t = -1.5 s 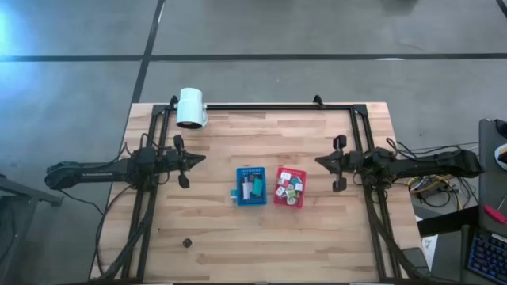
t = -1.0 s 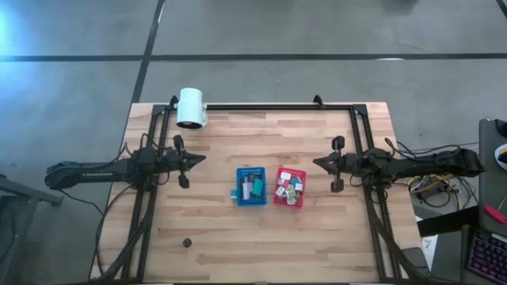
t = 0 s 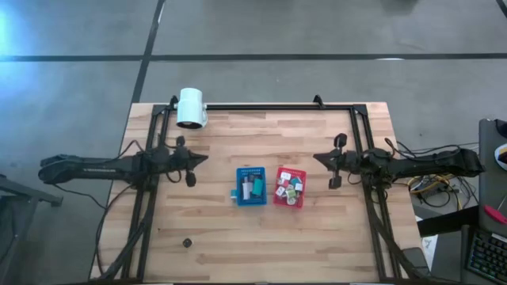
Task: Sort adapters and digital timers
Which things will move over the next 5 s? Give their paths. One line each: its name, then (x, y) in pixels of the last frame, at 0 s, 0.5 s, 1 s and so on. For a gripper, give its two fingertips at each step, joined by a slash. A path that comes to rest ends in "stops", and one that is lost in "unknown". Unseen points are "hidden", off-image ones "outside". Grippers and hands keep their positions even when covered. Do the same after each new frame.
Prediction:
teal and white digital timer: (234, 194) (234, 194) (234, 194) (233, 193) (228, 190) (224, 186) (220, 182) (220, 178) (220, 174) (237, 177) (277, 190)
robot's left gripper: (208, 157)/(208, 157) (218, 166)/(218, 167) (231, 183)/(231, 196) (235, 185)/(235, 201) (236, 187)/(236, 199) (234, 187)/(232, 198) (221, 179)/(218, 192) (211, 178)/(208, 191) (212, 172)/(210, 185) (239, 170)/(238, 184) (279, 185)/(276, 199)

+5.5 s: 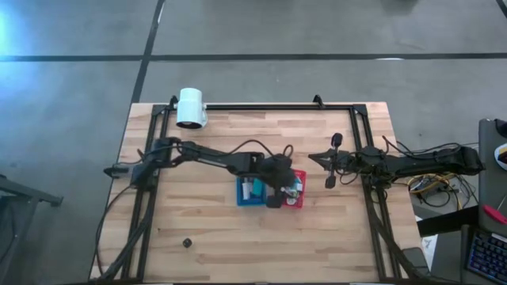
teal and white digital timer: (292, 192) (292, 195) (295, 199) (298, 203) stops
robot's left gripper: (295, 185)/(292, 196) (296, 184)/(291, 200) (284, 174)/(277, 194) (221, 162)/(221, 170) (211, 168)/(211, 168) (211, 168)/(211, 170) (211, 169)/(211, 170) (211, 169)/(211, 170) (210, 165)/(210, 166) (211, 166)/(211, 166) (213, 172)/(212, 172)

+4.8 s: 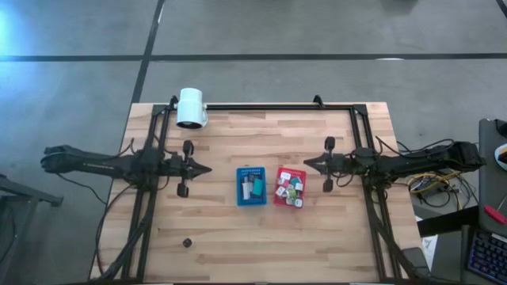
black and white digital timer: (187, 243) (187, 243) (187, 243) hidden hidden hidden hidden hidden hidden hidden (192, 177)
robot's left gripper: (212, 170)/(212, 170) (206, 180)/(206, 180) (193, 215)/(193, 220) (197, 230)/(195, 248) (185, 236)/(189, 254) (183, 234)/(189, 250) (185, 235)/(190, 247) (187, 233)/(189, 239) (195, 217)/(195, 225) (196, 177)/(197, 185) (195, 174)/(196, 181)

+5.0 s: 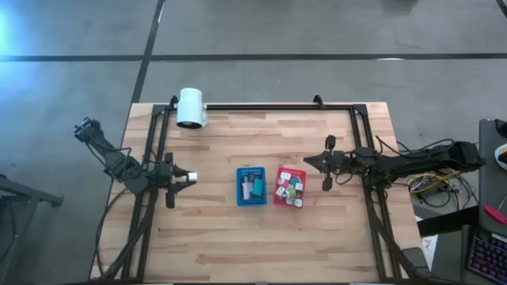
black and white digital timer: (192, 177) (212, 168) (228, 161) hidden hidden (289, 181) stops
robot's left gripper: (195, 174)/(196, 181) (197, 167)/(198, 174) (243, 160)/(243, 167) (286, 172)/(285, 179) (293, 177)/(290, 188) (289, 168)/(283, 183) (229, 144)/(229, 149) (199, 157)/(199, 157) stops
robot's right gripper: (303, 159)/(303, 159) (303, 160)/(303, 160) (303, 160)/(303, 160) (303, 161)/(303, 161) (303, 161)/(303, 161) (303, 161)/(303, 161) (304, 159)/(304, 159) (310, 160)/(310, 160) (312, 157)/(312, 157) (312, 157)/(312, 157) (321, 154)/(321, 154)

